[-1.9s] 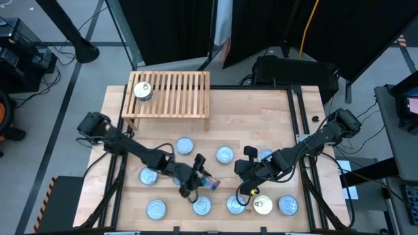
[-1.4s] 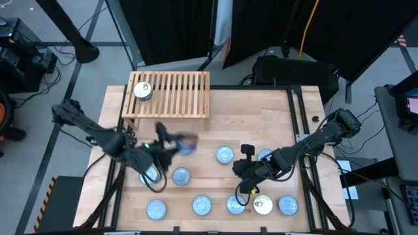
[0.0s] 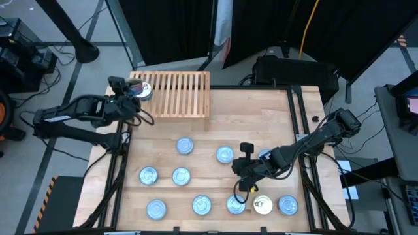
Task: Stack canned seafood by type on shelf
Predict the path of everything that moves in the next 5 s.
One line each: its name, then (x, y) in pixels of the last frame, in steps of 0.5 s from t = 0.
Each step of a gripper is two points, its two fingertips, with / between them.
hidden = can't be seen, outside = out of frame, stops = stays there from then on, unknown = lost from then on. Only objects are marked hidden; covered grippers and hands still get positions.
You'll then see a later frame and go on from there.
robot's left gripper: (132, 83)/(133, 91) (135, 79)/(137, 87) (139, 79)/(141, 88) (140, 79)/(142, 89) (143, 79)/(146, 94) (141, 77)/(146, 93) (155, 116)/(155, 133) (174, 146)/(169, 165) (184, 159)/(180, 177) (192, 167)/(188, 184) (199, 176)/(193, 192)
robot's right gripper: (232, 167)/(232, 167) (231, 164)/(231, 164) (231, 165)/(231, 165) (231, 165)/(231, 165) (231, 165)/(231, 165) (232, 166)/(232, 166) (229, 167)/(229, 167) (229, 172)/(229, 172) (254, 197)/(254, 197) stops

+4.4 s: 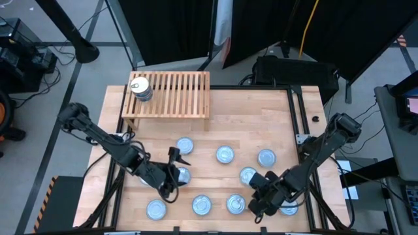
blue-labelled can with pull-tab lid: hidden hidden hidden hidden (271, 211) hidden hidden hidden hidden (233, 180) (219, 173)
robot's left gripper: (191, 165)/(186, 183) (199, 175)/(192, 191) (200, 177)/(193, 194) (200, 177)/(193, 194) (201, 179)/(194, 195) (202, 179)/(195, 196) (202, 179)/(195, 196) (202, 179)/(195, 196) (205, 165)/(201, 183) (210, 160)/(209, 180) (197, 163)/(200, 183)
robot's right gripper: (253, 197)/(253, 197) (255, 200)/(255, 200) (256, 197)/(256, 197) (256, 199)/(256, 199) (255, 192)/(255, 192) (261, 214)/(261, 209) (268, 223)/(268, 204) (271, 223)/(270, 206) (270, 217)/(270, 209) (253, 203)/(251, 193) (221, 174)/(220, 165)

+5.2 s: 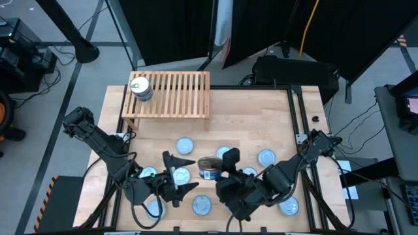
blue-labelled can with pull-tab lid: (210, 168) (199, 168) (199, 167) (199, 151) (199, 148) (173, 117) (148, 87) (139, 79) stops
robot's left gripper: (196, 161)/(199, 182) (195, 159)/(199, 176) (195, 161)/(197, 170) (193, 145)/(195, 153) (195, 141)/(197, 150) (177, 118)/(181, 127) (131, 70)/(139, 78) (134, 77)/(137, 86) (134, 78)/(137, 86) (131, 75)/(135, 88) (129, 74)/(136, 89)
robot's right gripper: (212, 174)/(212, 164) (202, 174)/(201, 164) (203, 175)/(201, 164) (212, 160)/(211, 149) (202, 157)/(203, 140) (230, 157)/(232, 137) (242, 150)/(250, 134) (240, 146)/(249, 130) stops

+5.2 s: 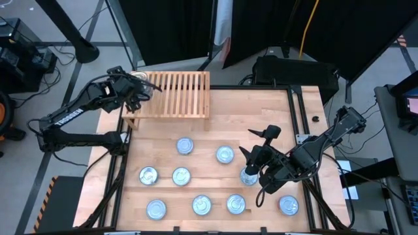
robot's left gripper: (128, 76)/(135, 91) (124, 80)/(131, 96) (125, 83)/(132, 99) (131, 89)/(137, 104) (147, 115)/(146, 127) (169, 141)/(165, 152) (185, 153)/(183, 163) (196, 150)/(195, 159) (197, 148)/(196, 158) (210, 157)/(208, 166) (213, 156)/(211, 165)
robot's right gripper: (240, 146)/(248, 130) (240, 146)/(248, 130) (240, 147)/(248, 131) (240, 148)/(248, 131) (237, 150)/(244, 133) (225, 159)/(232, 143) (227, 159)/(233, 145) (235, 155)/(236, 151) (233, 155)/(233, 155) stops

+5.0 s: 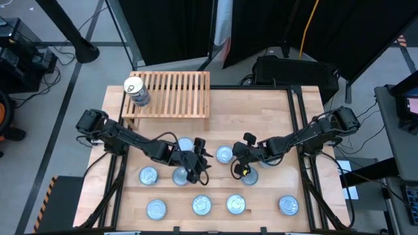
silver can with teal label: (225, 154) (224, 154) (223, 154) (225, 154) (226, 154) (227, 154) (226, 154) hidden (227, 168) stops
robot's left gripper: (213, 156)/(211, 165) (213, 156)/(211, 165) (212, 156)/(210, 164) (212, 156)/(210, 164) (212, 156)/(210, 164) (212, 156)/(210, 164) (212, 156)/(210, 164) (213, 156)/(211, 164) (215, 158)/(213, 167) (214, 166)/(211, 174) (217, 167)/(213, 174)
robot's right gripper: (233, 155)/(233, 155) (233, 155)/(233, 155) (232, 157)/(232, 157) (233, 157)/(233, 157) (232, 157)/(232, 157) (237, 156)/(237, 156) (237, 157)/(237, 157) (241, 158)/(241, 158) (240, 163)/(240, 163) (234, 166)/(234, 166) (229, 160)/(229, 160)

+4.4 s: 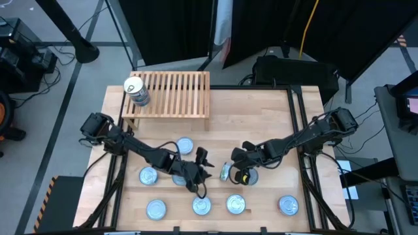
robot's left gripper: (214, 166)/(211, 175) (216, 166)/(212, 173) (224, 158)/(219, 170) (223, 155)/(220, 169) (222, 162)/(215, 174) (221, 162)/(215, 175) (224, 159)/(218, 171) stops
robot's right gripper: (234, 167)/(234, 167) (230, 160)/(230, 160) (242, 156)/(242, 156) (251, 161)/(251, 161) (237, 172)/(237, 172) (235, 163)/(235, 163) (230, 162)/(230, 162) (226, 161)/(226, 161) (225, 162)/(225, 162) (229, 158)/(229, 158) (234, 152)/(234, 152)

